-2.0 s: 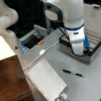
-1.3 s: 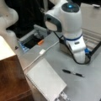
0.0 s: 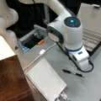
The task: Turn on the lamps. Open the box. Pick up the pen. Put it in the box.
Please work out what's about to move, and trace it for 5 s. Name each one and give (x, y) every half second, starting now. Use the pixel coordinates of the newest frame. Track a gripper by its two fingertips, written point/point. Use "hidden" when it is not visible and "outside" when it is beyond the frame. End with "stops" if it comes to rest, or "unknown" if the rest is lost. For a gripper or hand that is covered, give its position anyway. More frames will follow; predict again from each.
black pen: (73, 73) (73, 73) (73, 73) (73, 73) (73, 73) (73, 73) (73, 73) (73, 73) (73, 73) (74, 72) (73, 70)
gripper: (78, 69)/(71, 60) (77, 71)/(70, 62) (75, 73)/(68, 64) (74, 75)/(68, 65) (73, 77)/(68, 67) (72, 78)/(68, 68) (72, 79)/(68, 69) (72, 79)/(68, 69) (72, 75)/(69, 69) (71, 73)/(70, 71) (71, 72)/(70, 71)

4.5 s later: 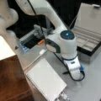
black pen: (74, 72) (73, 70) (72, 65) (71, 59) (71, 54) (71, 50) (72, 45) (74, 40) (77, 36) (80, 33) (83, 33)
gripper: (71, 73)/(70, 71) (71, 72)/(70, 71) (70, 66)/(69, 64) (69, 61)/(69, 59) (68, 56)/(68, 55) (67, 51)/(67, 50) (68, 46)/(68, 45) (70, 41)/(71, 40) (73, 35)/(75, 34) (76, 34)/(77, 33) (80, 33)/(81, 32)

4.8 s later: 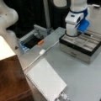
black pen: (82, 33) (84, 33) (85, 35) (85, 36) (84, 39) (84, 40) stops
gripper: (78, 33)/(79, 32) (82, 32)/(83, 31) (83, 35)/(84, 34) (82, 36)/(83, 35) (81, 39)/(82, 38) (80, 41)/(83, 37) (79, 43)/(85, 35) (78, 41)/(85, 34) (77, 40)/(84, 32) (72, 40)/(80, 32) (66, 46)/(75, 37)

